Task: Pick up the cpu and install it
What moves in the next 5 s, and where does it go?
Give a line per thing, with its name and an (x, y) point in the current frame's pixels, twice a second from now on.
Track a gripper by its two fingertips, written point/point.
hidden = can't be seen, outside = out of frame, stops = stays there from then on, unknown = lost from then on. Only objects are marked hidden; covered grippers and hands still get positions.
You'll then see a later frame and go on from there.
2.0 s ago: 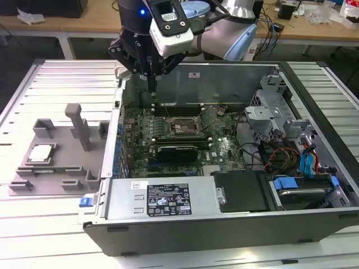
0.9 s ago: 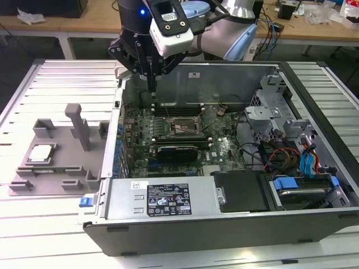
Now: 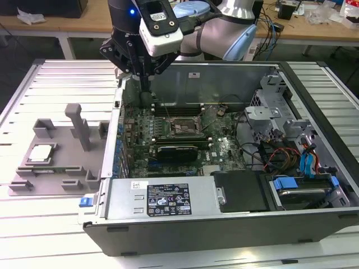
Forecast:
gripper: (146, 93)/(146, 93) (143, 93)/(143, 93) (140, 93)/(140, 93) (137, 93)/(136, 93) (133, 93)/(133, 93) (130, 93)/(130, 93) (125, 93)/(125, 93) (121, 93)/(121, 93) (118, 93)/(117, 93) (115, 93)/(114, 93) (111, 93)/(110, 93)

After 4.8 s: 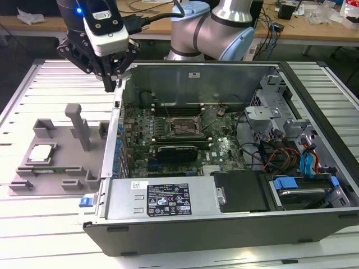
gripper: (113, 93)/(112, 93) (108, 93)/(107, 93) (105, 93)/(105, 93) (103, 93)/(102, 93) (99, 93)/(99, 93) (95, 93)/(95, 93) (90, 93)/(90, 93) (86, 93)/(86, 93) (81, 94)/(81, 94) (73, 95)/(73, 95) (67, 98)/(66, 98)

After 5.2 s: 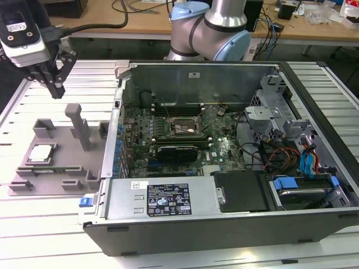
gripper: (63, 100)/(63, 100) (54, 102)/(54, 102) (46, 104)/(46, 104) (43, 110)/(43, 110) (44, 115)/(44, 115) (45, 118)/(45, 118) (45, 119)/(45, 119) (45, 119)/(45, 119) (45, 119)/(45, 119) (43, 120)/(43, 120) (41, 120)/(41, 120)

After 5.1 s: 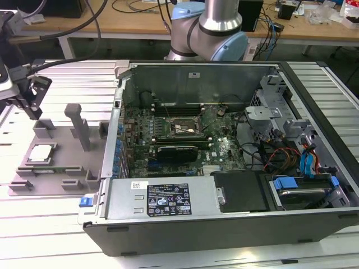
gripper: (41, 120)/(40, 120) (38, 121)/(37, 121) (34, 123)/(34, 123) (31, 126)/(31, 126) (30, 129)/(30, 129) (33, 135)/(33, 135) (36, 139)/(36, 139) (37, 143)/(37, 143) (38, 143)/(37, 143) (39, 145)/(38, 145) (39, 147)/(39, 147)

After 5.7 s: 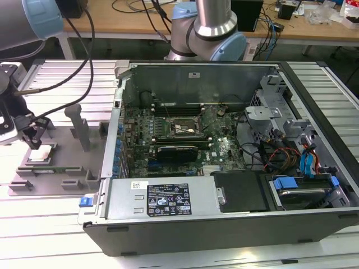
gripper: (41, 149)/(40, 149) (41, 150)/(41, 150) (44, 150)/(37, 150) (51, 149)/(30, 149) (51, 150)/(30, 150) (51, 153)/(31, 153) (52, 154)/(31, 154) (52, 153)/(31, 154) (54, 154)/(30, 155) (56, 154)/(33, 155) (57, 153)/(34, 154)

